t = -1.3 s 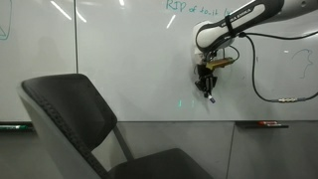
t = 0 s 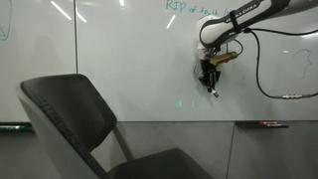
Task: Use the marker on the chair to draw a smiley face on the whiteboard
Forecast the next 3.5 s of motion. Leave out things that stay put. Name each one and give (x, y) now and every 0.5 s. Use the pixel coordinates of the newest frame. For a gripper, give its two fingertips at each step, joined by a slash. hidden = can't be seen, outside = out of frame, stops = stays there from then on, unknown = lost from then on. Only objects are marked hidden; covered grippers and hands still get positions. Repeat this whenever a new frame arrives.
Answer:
white marker with dark cap: (212, 90) (214, 93) (213, 111) (211, 131) (205, 153) (199, 171) (192, 177) hidden
gripper: (213, 91)/(211, 92) (215, 95)/(212, 96) (215, 109)/(213, 110) (214, 134)/(212, 136) (207, 155)/(205, 157) (202, 176)/outside outside outside

